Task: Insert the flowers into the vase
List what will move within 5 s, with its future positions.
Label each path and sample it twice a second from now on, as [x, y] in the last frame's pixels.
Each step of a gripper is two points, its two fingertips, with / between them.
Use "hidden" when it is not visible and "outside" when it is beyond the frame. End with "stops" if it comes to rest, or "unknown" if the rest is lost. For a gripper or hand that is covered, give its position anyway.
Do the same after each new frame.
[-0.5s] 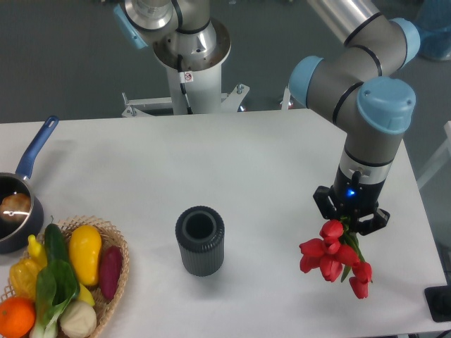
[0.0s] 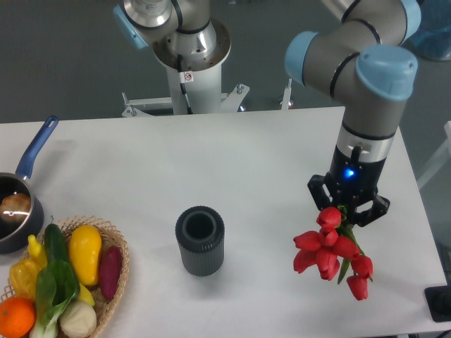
red tulip bouquet: [334, 251] [291, 240] [247, 228] [190, 223] [175, 224] [182, 229] [185, 229] [191, 233] [197, 237] [203, 239] [201, 228]
gripper: [338, 228]/[338, 228] [312, 229]/[312, 229] [268, 217]/[268, 217] [192, 218]/[192, 218] [178, 219]/[178, 219] [186, 223]/[186, 223] [188, 223]/[188, 223] [194, 227]/[194, 227] [206, 238]/[206, 238] [203, 235]/[203, 235] [223, 243]/[194, 208]

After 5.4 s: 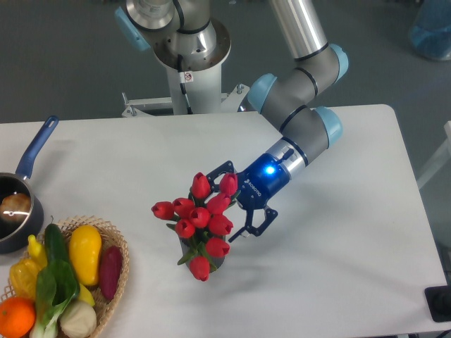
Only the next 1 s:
gripper: [232, 239]/[202, 205] [267, 222]/[233, 193] [327, 204]/[287, 181]

